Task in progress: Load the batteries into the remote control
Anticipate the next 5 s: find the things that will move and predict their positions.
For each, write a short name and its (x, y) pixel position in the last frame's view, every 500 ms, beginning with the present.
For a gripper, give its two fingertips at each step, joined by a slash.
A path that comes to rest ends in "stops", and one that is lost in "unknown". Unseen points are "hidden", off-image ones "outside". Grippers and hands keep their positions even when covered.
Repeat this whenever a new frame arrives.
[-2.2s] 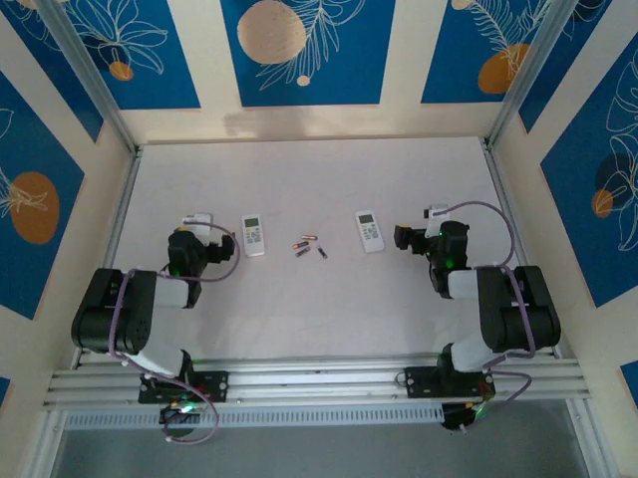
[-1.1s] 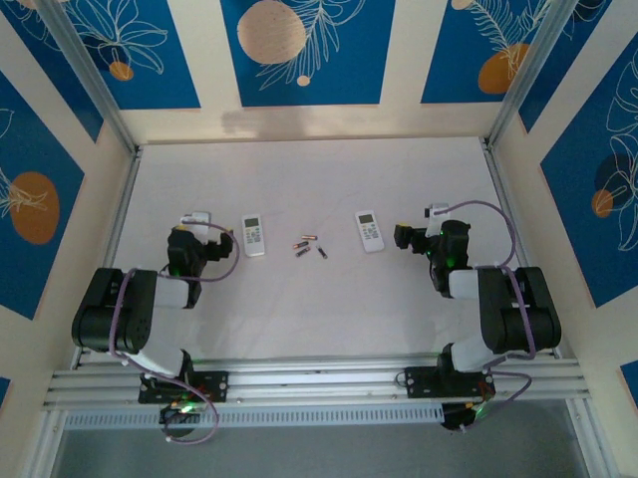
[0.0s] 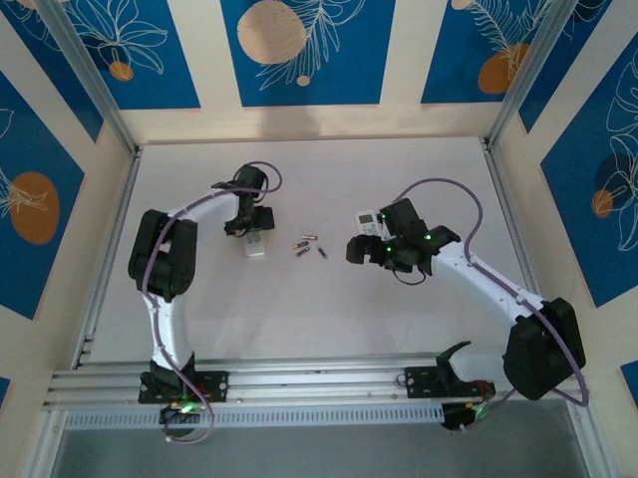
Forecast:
white remote control: (253, 235) (263, 217) (298, 171) (316, 158) (324, 159) (315, 178) (311, 183) (306, 174) (301, 173) (290, 175) (264, 172)
white battery cover: hidden hidden (312, 179) (319, 180) (327, 181) (319, 199) (317, 201) (315, 192) (313, 192) (316, 200) (322, 212)
robot's left gripper: (242, 224)/(267, 220) (254, 220)/(270, 217) (302, 150)/(308, 145) (317, 139)/(316, 132) (310, 156)/(319, 144) (310, 173)/(315, 168) (311, 171)/(314, 169) (307, 163)/(309, 161) (296, 158)/(298, 156) (273, 155)/(274, 152) (260, 163)/(261, 160)
robot's right gripper: (359, 252)/(393, 259) (359, 233)/(391, 244) (326, 180)/(343, 192) (305, 169)/(309, 176) (316, 178)/(326, 180) (309, 209)/(324, 204) (336, 186)/(356, 196) (323, 181)/(327, 192) (325, 181)/(327, 187) (329, 194)/(331, 197) (333, 198)/(334, 199)

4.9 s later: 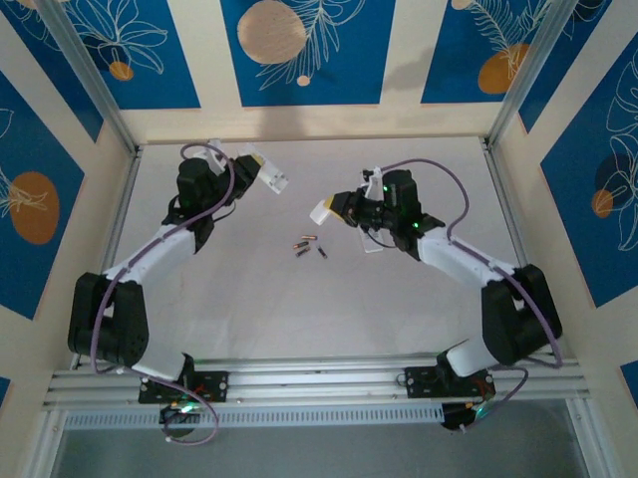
white remote control: (264, 169) (261, 193) (274, 199) (289, 216) (297, 254) (301, 290) stops
white battery cover: (322, 211) (325, 216) (325, 222) (325, 225) (325, 225) (325, 225) hidden hidden hidden (325, 225) (325, 225)
robot's left gripper: (260, 158)/(262, 156) (256, 184)/(257, 182) (268, 185)/(270, 183) (285, 189)/(286, 187) (224, 188)/(253, 186) (215, 219)/(249, 216) (226, 222)/(259, 218) (250, 225)/(279, 222) (250, 226)/(279, 223) (249, 241)/(278, 238) (252, 246)/(280, 244)
robot's right gripper: (332, 201)/(333, 202) (332, 209)/(335, 211) (324, 186)/(352, 185) (286, 212)/(302, 198) (307, 258)/(312, 240) (312, 297)/(312, 270) (330, 213)/(347, 209) (322, 248)/(335, 245) (323, 250)/(331, 248) (334, 254)/(335, 254) (326, 279)/(327, 279)

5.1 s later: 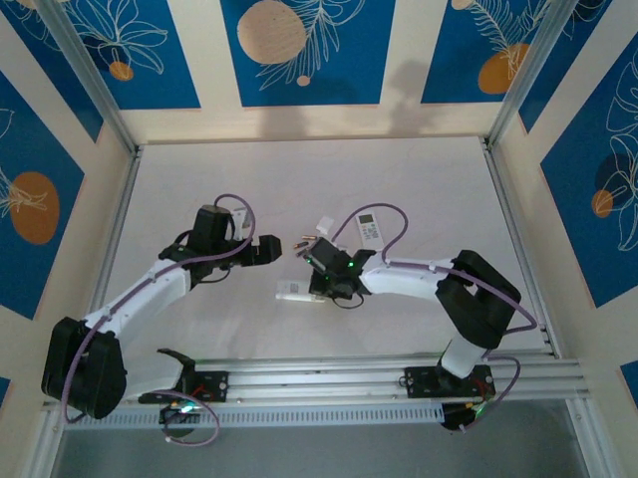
robot's left gripper: (252, 247)/(281, 244) (252, 248)/(281, 245) (252, 248)/(281, 245) (252, 248)/(281, 245) (252, 248)/(281, 245) (253, 248)/(281, 244) (262, 268)/(290, 265) (272, 277)/(293, 275) (276, 279)/(292, 277) (281, 281)/(293, 280) (281, 281)/(293, 280)

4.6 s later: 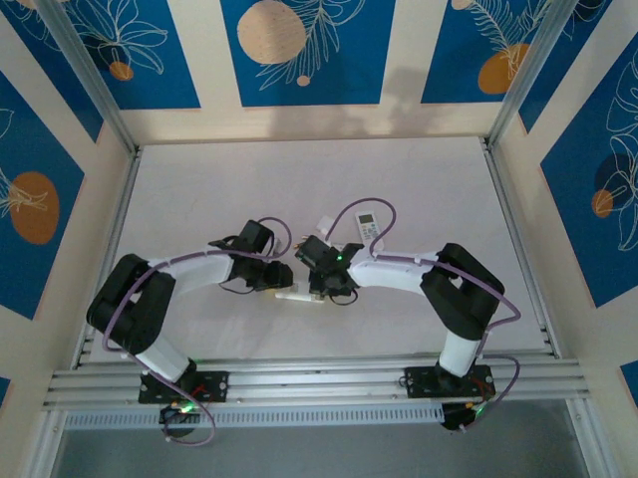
black and copper battery: (300, 244) (300, 244) (300, 244) (300, 244) (300, 244) hidden (300, 244) (300, 244) (298, 243) (298, 242) (311, 263)
black and copper battery: hidden hidden hidden (303, 252) (303, 252) (303, 252) (303, 252) (303, 252) (310, 255) (317, 258) hidden
robot's left gripper: (281, 281)/(293, 280) (280, 281)/(293, 280) (265, 275)/(290, 274) (243, 254)/(276, 255) (240, 255)/(274, 256) (237, 256)/(271, 257) stops
robot's right gripper: (327, 282)/(331, 282) (327, 282)/(330, 283) (325, 268)/(334, 268) (315, 239)/(329, 240) (307, 242)/(321, 244) (300, 241)/(313, 235) (302, 231)/(312, 232) (303, 235)/(311, 238) (302, 239)/(310, 241) (301, 237)/(308, 240) (310, 241)/(313, 241)

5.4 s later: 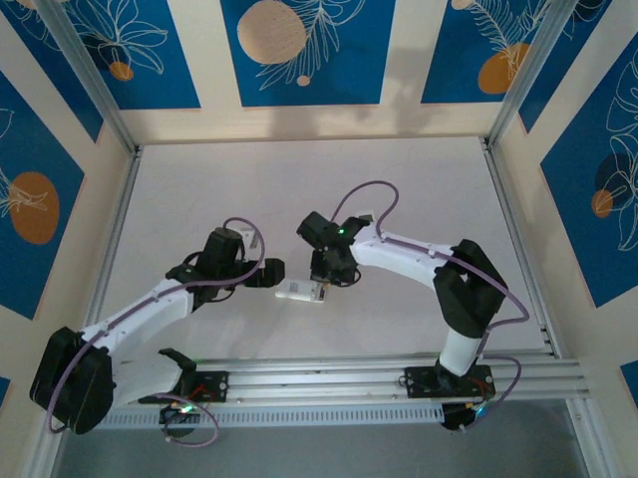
robot's left gripper: (250, 262)/(281, 263) (253, 260)/(284, 261) (254, 260)/(285, 261) (256, 263)/(286, 263) (256, 263)/(286, 263) (256, 263)/(286, 263) (256, 263)/(286, 263) (256, 262)/(286, 263) (257, 264)/(287, 265) (268, 282)/(292, 281) (270, 285)/(292, 284)
robot's right gripper: (330, 275)/(333, 276) (323, 284)/(327, 285) stops

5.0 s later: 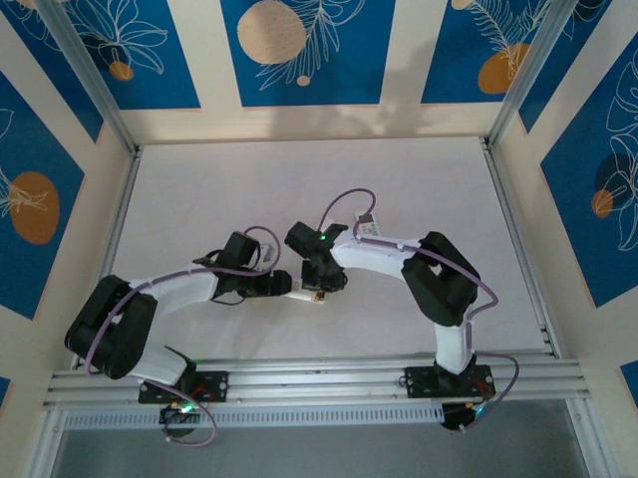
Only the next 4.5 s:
robot's left gripper: (270, 285)/(292, 284) (270, 284)/(293, 283) (270, 284)/(293, 283) (270, 284)/(293, 283) (270, 284)/(293, 283) (270, 284)/(293, 283) (270, 284)/(293, 283) (262, 267)/(291, 267) stops
robot's right gripper: (324, 284)/(326, 284) (319, 280)/(325, 281) (320, 289)/(326, 290) (320, 291)/(325, 292) (321, 290)/(325, 291) (322, 289)/(324, 289) (321, 286)/(327, 286) (333, 253)/(345, 251) (329, 220)/(348, 214) (328, 220)/(343, 210)

